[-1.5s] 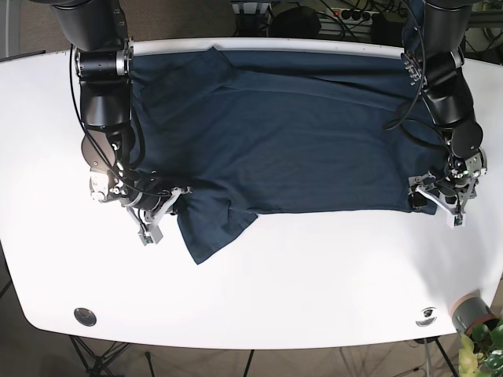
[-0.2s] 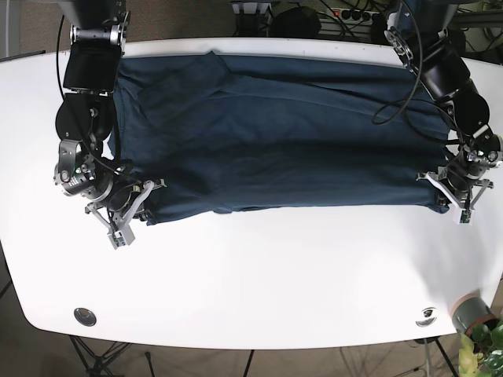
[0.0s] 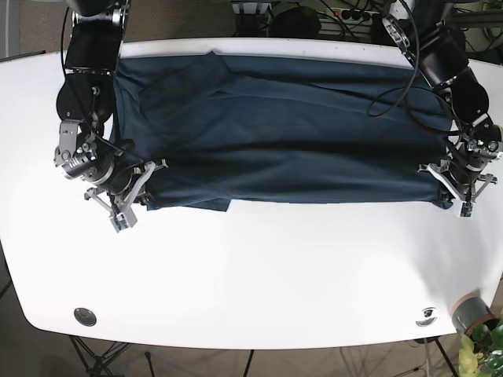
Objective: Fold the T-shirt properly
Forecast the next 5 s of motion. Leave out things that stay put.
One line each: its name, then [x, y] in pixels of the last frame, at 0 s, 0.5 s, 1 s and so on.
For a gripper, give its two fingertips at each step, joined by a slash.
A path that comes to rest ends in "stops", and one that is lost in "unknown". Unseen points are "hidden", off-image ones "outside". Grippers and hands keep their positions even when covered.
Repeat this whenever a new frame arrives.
dark blue T-shirt: [281, 130] [279, 119] [277, 109] [277, 100] [277, 97] [277, 97] [277, 97] [283, 108] [277, 145] [271, 156] [273, 151]
robot's left gripper: [444, 202]/[443, 202] [442, 176]/[441, 175] [444, 150]/[443, 150] [450, 134]/[449, 133] [456, 136]/[437, 130] [444, 165]/[423, 157] [434, 125]/[414, 117] [439, 133]/[420, 127] [427, 161]/[408, 156] [424, 174]/[405, 169] [452, 195]/[428, 191]
robot's right gripper: [152, 200]/[150, 201] [144, 164]/[142, 164] [141, 127]/[139, 128] [143, 113]/[141, 114] [141, 105]/[111, 110] [153, 137]/[123, 144] [165, 120]/[160, 122] [159, 124]/[155, 125] [143, 162]/[140, 162] [124, 168]/[121, 168] [125, 168]/[121, 168]

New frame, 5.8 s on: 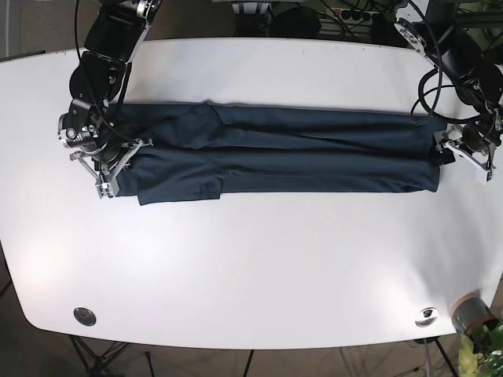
dark blue T-shirt: [273, 151] [273, 151] [271, 152] [268, 154] [254, 153] [237, 152] stops
robot's left gripper: [459, 160]/[433, 166] [446, 162]/[419, 167] [427, 166]/[423, 167] [416, 185]/[414, 185] [338, 180]/[335, 179] [296, 182]/[294, 181] [276, 177]/[256, 163] [293, 202]/[266, 185] [356, 195]/[329, 186] [362, 194]/[337, 189] [371, 209]/[345, 202]
robot's right gripper: [128, 166]/[124, 166] [128, 166]/[125, 166] [133, 166]/[130, 166] [136, 165]/[133, 166] [136, 165]/[133, 165] [137, 162]/[134, 162] [137, 162]/[134, 162] [139, 172]/[135, 172] [124, 187]/[94, 183] [109, 156]/[88, 145] [123, 151]/[103, 141]

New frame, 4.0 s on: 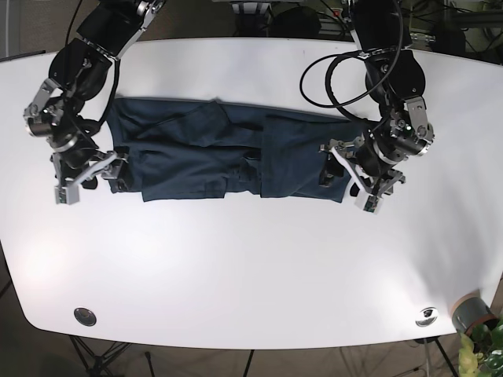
dark blue T-shirt: [234, 152] [234, 152] [234, 152] [234, 152] [237, 152] [232, 156] [244, 159] [267, 160] [285, 160] [294, 159] [303, 158]
robot's left gripper: [356, 195]/[329, 186] [362, 194]/[337, 189] [371, 209]/[345, 202] [368, 189]/[342, 182] [350, 168]/[333, 163] [347, 168]/[330, 162] [337, 167]/[321, 161] [337, 167]/[321, 161] [338, 167]/[322, 160] [352, 167]/[335, 161] [425, 172]/[407, 169]
robot's right gripper: [124, 187]/[94, 183] [109, 156]/[88, 145] [123, 151]/[103, 141] [163, 155]/[142, 148] [163, 152]/[154, 149] [141, 170]/[138, 169] [209, 170]/[204, 171] [260, 176]/[256, 177] [299, 175]/[291, 177] [316, 164]/[285, 178] [291, 158]/[259, 169]

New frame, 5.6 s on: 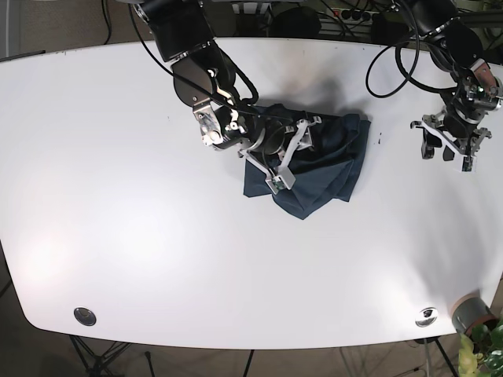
dark blue T-shirt: [307, 157] [307, 159] [307, 159] [307, 159] [307, 160] [309, 162] [309, 166] [306, 170] [294, 175] [296, 177] [301, 177]
robot's left gripper: [444, 160]/[426, 158] [440, 150]/[422, 148] [408, 175]/[389, 167] [359, 168]/[341, 156] [366, 143]/[349, 133] [378, 160]/[361, 149] [377, 148]/[360, 137] [376, 166]/[360, 156] [349, 201]/[334, 192] [364, 236]/[349, 227] [359, 251]/[332, 234]
robot's right gripper: [317, 148]/[295, 155] [337, 194]/[316, 199] [337, 202]/[316, 209] [283, 193]/[276, 194] [259, 190]/[253, 191] [256, 192]/[251, 193] [248, 198]/[243, 200] [246, 190]/[240, 192] [246, 163]/[240, 165] [264, 146]/[259, 148] [225, 177]/[219, 178]

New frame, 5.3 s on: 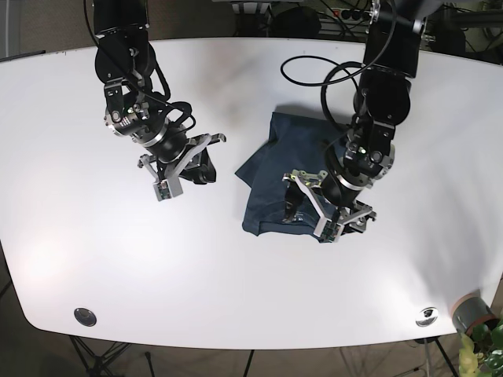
dark blue T-shirt: [301, 177] [301, 178] [368, 177] [422, 167] [466, 150] [483, 143] stops
robot's left gripper: [332, 239]/[295, 224] [309, 189]/[275, 175] [372, 175]/[339, 163] [473, 151]/[445, 149] [493, 143]/[466, 139] outside/[481, 153] [470, 191]/[439, 177] [387, 208]/[356, 193] [367, 154]/[333, 142] [369, 71]/[333, 64] [358, 12]/[334, 7]
robot's right gripper: [211, 179]/[205, 180] [199, 166]/[193, 167] [197, 161]/[192, 162] [199, 157]/[193, 158] [201, 151]/[195, 152] [201, 146]/[195, 147] [176, 162]/[170, 162] [125, 175]/[118, 175] [125, 142]/[118, 143] [132, 81]/[126, 81] [139, 26]/[133, 27]

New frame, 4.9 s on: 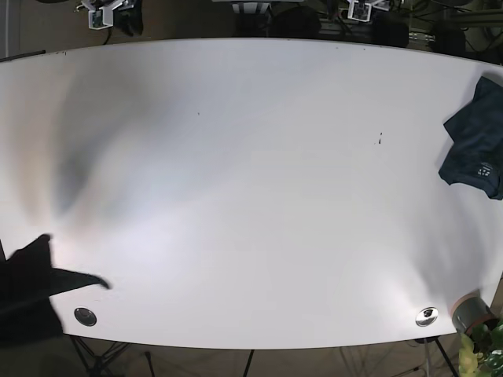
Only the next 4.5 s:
black T-shirt with white lettering: [28, 294] [253, 209] [291, 212] [299, 212] stops
robot's left gripper: [359, 17]/[335, 12] [355, 35]/[330, 32] [365, 71]/[327, 67] [374, 108]/[334, 104] [385, 119]/[344, 116] [399, 124]/[359, 123] [408, 124]/[369, 123] [478, 126]/[441, 135] [488, 123]/[453, 132] [485, 122]/[450, 131]
robot's right gripper: [139, 32]/[133, 33] [131, 46]/[126, 46] [131, 78]/[125, 79] [135, 122]/[129, 123] [154, 143]/[148, 144] [178, 159]/[156, 166] [234, 131]/[213, 146] [296, 92]/[281, 114] [310, 90]/[300, 115] [305, 103]/[297, 129]

